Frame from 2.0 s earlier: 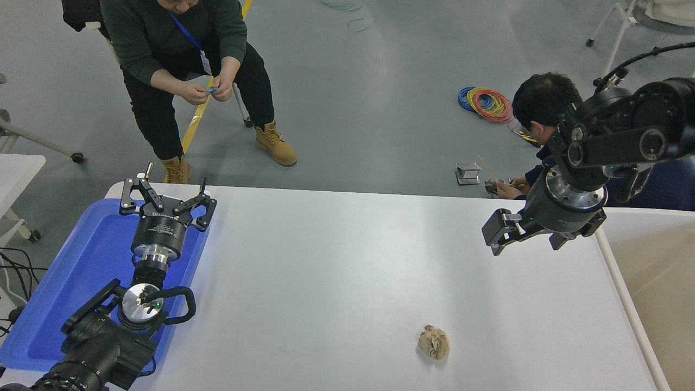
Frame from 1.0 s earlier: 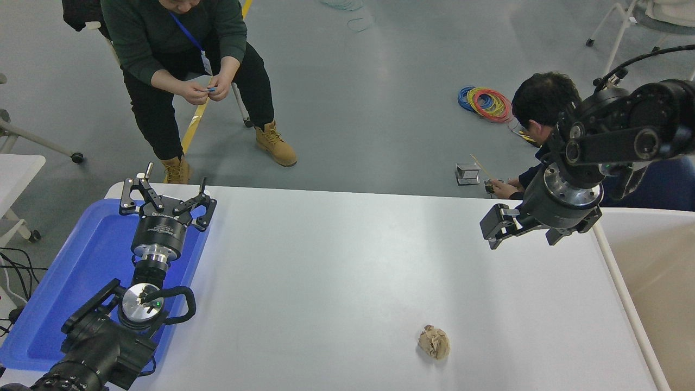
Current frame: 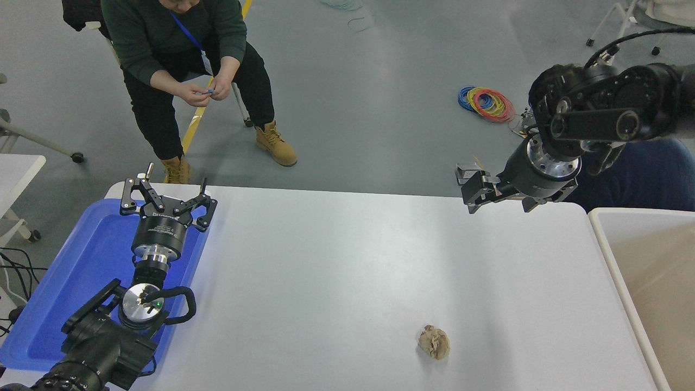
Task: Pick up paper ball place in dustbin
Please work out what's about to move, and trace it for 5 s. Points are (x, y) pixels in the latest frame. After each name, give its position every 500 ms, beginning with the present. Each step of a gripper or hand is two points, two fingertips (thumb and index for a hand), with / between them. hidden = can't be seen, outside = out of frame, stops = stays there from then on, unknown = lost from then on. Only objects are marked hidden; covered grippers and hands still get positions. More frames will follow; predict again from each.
crumpled brown paper ball: (434, 343) (434, 343) (434, 343) (434, 343) (434, 343) (434, 343) (434, 343) (437, 340) (440, 301) (470, 235) (491, 198)
right hand of person in navy: outside outside (502, 147)/(497, 152) (507, 153)/(505, 161) (510, 155)/(509, 163) (519, 165)/(517, 172) (516, 159)/(514, 166) (517, 150)/(514, 157) (519, 149)/(516, 156) outside (541, 176)/(536, 185)
robot's right gripper: (474, 206)/(525, 206) (434, 228)/(482, 224) (413, 271)/(459, 265) (412, 302)/(456, 297) (416, 324)/(459, 321) (418, 339)/(461, 338) (423, 341)/(437, 340) (436, 334)/(436, 334) (439, 299)/(439, 299) (467, 230)/(467, 230) (494, 184)/(494, 184)

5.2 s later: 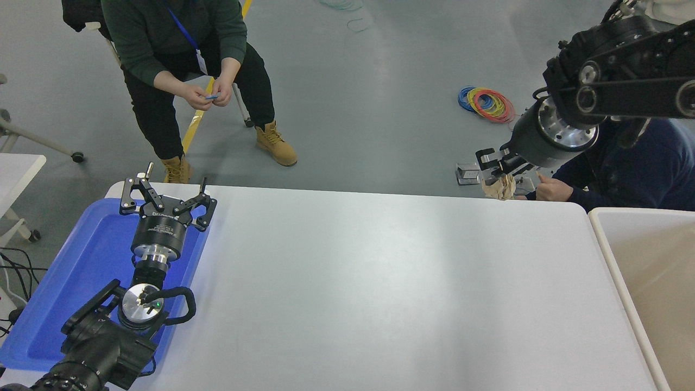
crumpled brown paper ball: (498, 184) (505, 179) (584, 173) (667, 172) hidden hidden hidden hidden hidden hidden hidden
left hand of person in navy: (516, 195)/(510, 199) (518, 194)/(512, 198) outside (521, 189)/(517, 195) (513, 182)/(508, 190) (510, 181)/(506, 189) (508, 181)/(504, 189) (508, 184)/(506, 191) (508, 186)/(507, 192) outside (529, 189)/(527, 195)
right hand of person in navy: (541, 176)/(536, 185) (565, 165)/(560, 173) outside (560, 96)/(554, 106) (555, 74)/(550, 85) (550, 65)/(545, 75) (549, 59)/(545, 69) (551, 63)/(546, 73) (553, 81)/(548, 91) (555, 115)/(549, 125) (533, 89)/(529, 90)
robot's right gripper: (499, 172)/(499, 172) (504, 168)/(504, 168) (595, 162)/(595, 162) outside outside outside outside outside (694, 279)/outside (690, 243)/outside outside

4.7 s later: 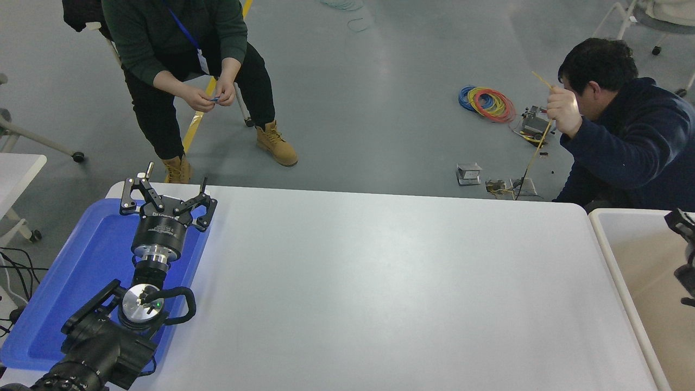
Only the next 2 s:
left hand of person in green: (214, 99)/(213, 105) (210, 107)/(204, 116) (210, 99)/(209, 108) (199, 102)/(194, 111) (158, 51)/(152, 63)
right hand of person in green: (219, 96)/(219, 102) (215, 88)/(221, 103) (226, 69)/(234, 79) (231, 63)/(238, 72) (283, 14)/(288, 18)
right hand of person in navy: (553, 87)/(548, 97) (516, 90)/(513, 84) (515, 126)/(509, 127) (510, 143)/(502, 150) outside
robot's right gripper: (691, 213)/outside outside outside/(674, 86) (691, 0)/(632, 46) (616, 100)/(572, 132)

